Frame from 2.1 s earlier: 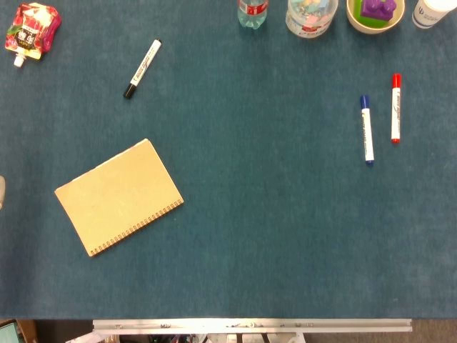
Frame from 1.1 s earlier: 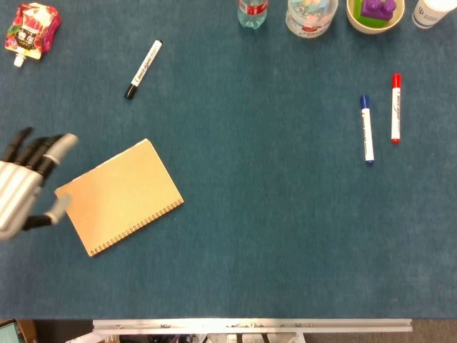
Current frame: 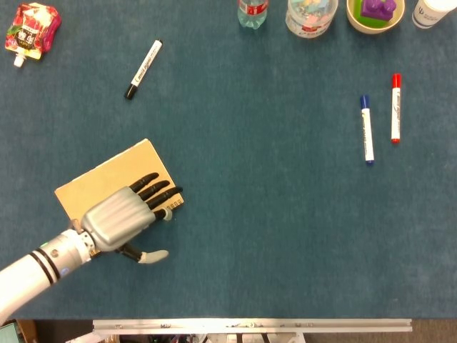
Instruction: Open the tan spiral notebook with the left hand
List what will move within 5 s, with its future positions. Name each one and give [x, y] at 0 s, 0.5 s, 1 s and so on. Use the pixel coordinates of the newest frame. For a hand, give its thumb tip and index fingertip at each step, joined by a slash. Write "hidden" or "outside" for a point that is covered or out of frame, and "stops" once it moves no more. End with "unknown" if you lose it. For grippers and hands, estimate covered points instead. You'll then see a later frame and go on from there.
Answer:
tan spiral notebook: [119, 197] [119, 197] [118, 196] [108, 188] [104, 183] [104, 183] [104, 183] [105, 184] [115, 187] [123, 189] [123, 189]
left robot hand: [166, 253]/[168, 218] [175, 250]/[175, 217] [174, 245]/[173, 212] [167, 217]/[162, 185] [147, 190]/[139, 156] [93, 186]/[78, 157] [60, 203]/[36, 189] [70, 214]/[47, 201] [86, 228]/[63, 215] [105, 222]/[86, 204] [140, 204]/[133, 173]

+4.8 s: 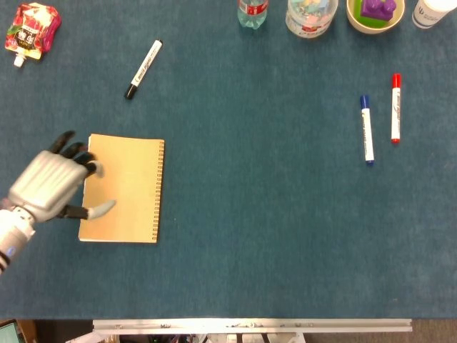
tan spiral notebook: [123, 189] [123, 189] [123, 189] [122, 189] [110, 193] [103, 196] stops
left robot hand: [114, 202]/[100, 175] [179, 207]/[181, 171] [187, 195]/[185, 165] [174, 190]/[166, 162] [149, 187]/[143, 155] [109, 188]/[121, 150] [65, 198]/[102, 160] [52, 210]/[87, 176] [49, 212]/[79, 176] [51, 214]/[81, 175] [65, 216]/[94, 177]

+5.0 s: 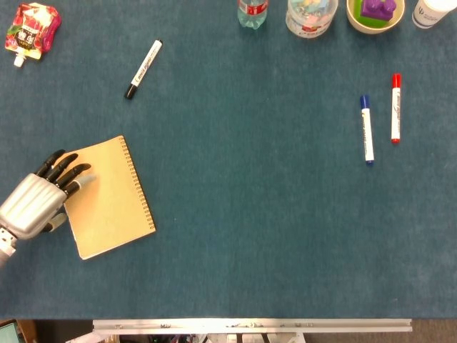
tan spiral notebook: [103, 196] [114, 191] [134, 180] [134, 179] [106, 185] [81, 190] [79, 189] [95, 186] [109, 186] [115, 187] [115, 187]
left robot hand: [65, 216]/[94, 177] [79, 212]/[109, 174] [103, 201]/[130, 174] [105, 196]/[126, 182] [76, 194]/[93, 184] [71, 191]/[85, 184] [111, 188]/[122, 182] [152, 190]/[163, 185] [178, 199]/[201, 185] [193, 194]/[227, 173] [145, 166]/[173, 134]

